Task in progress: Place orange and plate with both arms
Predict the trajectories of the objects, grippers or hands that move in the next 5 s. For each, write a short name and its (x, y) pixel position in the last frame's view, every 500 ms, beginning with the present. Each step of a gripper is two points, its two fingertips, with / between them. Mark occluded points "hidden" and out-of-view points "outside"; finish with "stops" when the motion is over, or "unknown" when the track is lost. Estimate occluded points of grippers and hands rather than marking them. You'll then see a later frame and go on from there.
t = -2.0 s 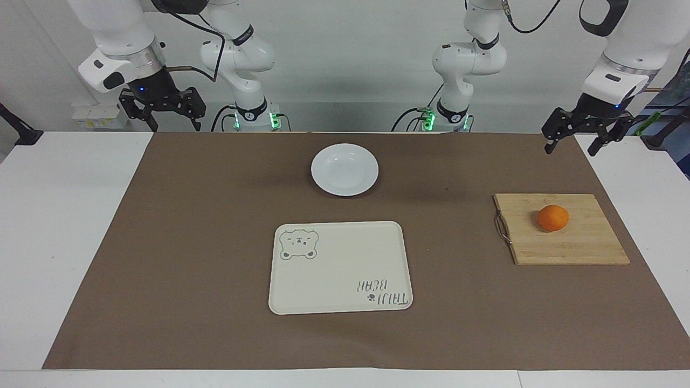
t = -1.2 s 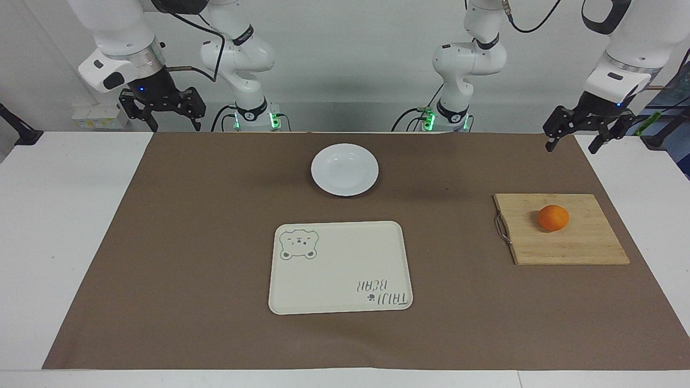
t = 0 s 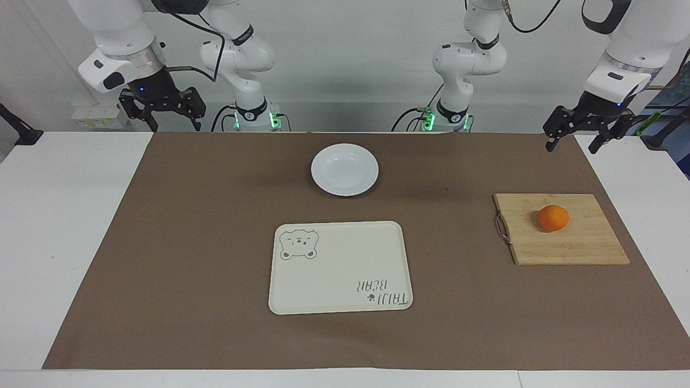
orange: (553, 218) (553, 218) (553, 218) (553, 218) (553, 218) (553, 218) (553, 218) (553, 218) (556, 219) (560, 218) (536, 215)
robot's left gripper: (552, 149)/(592, 150) (552, 149)/(592, 150) (552, 149)/(592, 150) (550, 149)/(590, 151) (568, 160)/(609, 161) (571, 197)/(610, 202) (550, 221)/(582, 226) (543, 222)/(573, 225) (545, 223)/(569, 225) (551, 223)/(576, 226) (511, 217)/(538, 222)

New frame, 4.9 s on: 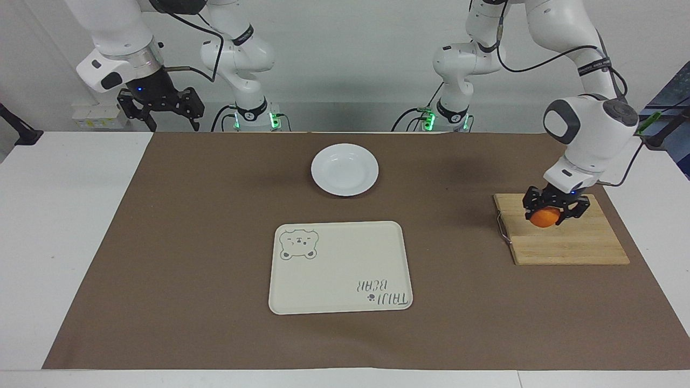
orange: (544, 216) (477, 208) (404, 186) (360, 163) (350, 162) stops
robot's left gripper: (522, 218)/(549, 223) (426, 209)/(451, 212) (361, 173)/(384, 175) (340, 164)/(361, 166) (337, 169)/(358, 171) (335, 169)/(360, 171) (356, 180)/(385, 183) (425, 184)/(458, 189) (509, 178)/(548, 184) (548, 171)/(590, 175) (555, 167)/(597, 171)
robot's right gripper: (155, 128)/(195, 127) (155, 128)/(195, 127) (152, 128)/(192, 128) (169, 131)/(206, 129) (203, 139)/(236, 133) (230, 145)/(259, 137) (260, 152)/(284, 140) (277, 159)/(296, 145) (292, 162)/(310, 149) (301, 164)/(318, 153) (310, 165)/(325, 156)

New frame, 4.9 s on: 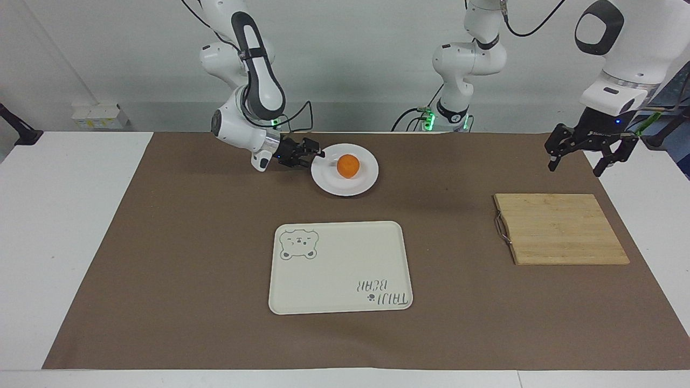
orange: (348, 166) (349, 166) (354, 160) (355, 155) (349, 153) (337, 185) (336, 208) (333, 233) (328, 255) (328, 265) (331, 265)
white plate: (345, 169) (346, 169) (349, 167) (350, 165) (350, 165) (344, 202) (343, 227) (341, 251) (343, 258) stops
robot's left gripper: (555, 169)/(597, 173) (561, 156)/(602, 159) (562, 160)/(603, 163) (558, 163)/(597, 165) (554, 163)/(593, 165) stops
robot's right gripper: (309, 164)/(323, 156) (321, 166)/(335, 160) (329, 164)/(330, 163) (327, 161)/(329, 161) (332, 166)/(333, 165) (321, 195)/(323, 195) (321, 225)/(322, 225) (321, 239)/(323, 239) (315, 243)/(323, 244) (291, 240)/(311, 239) (244, 224)/(268, 221)

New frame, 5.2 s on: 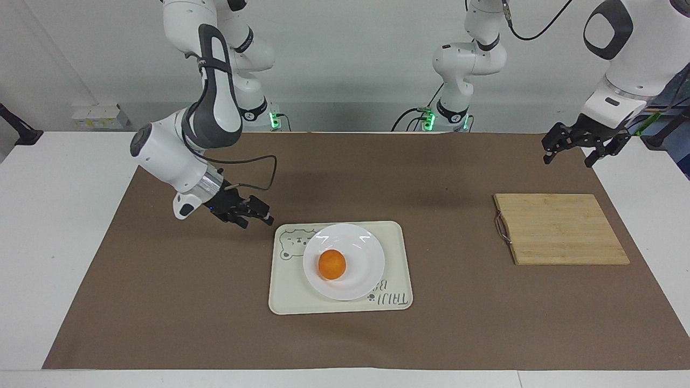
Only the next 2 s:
robot's right gripper: (214, 212)/(241, 209) (154, 179)/(192, 178) (146, 134)/(187, 134) (152, 132)/(193, 131) (156, 129)/(196, 129)

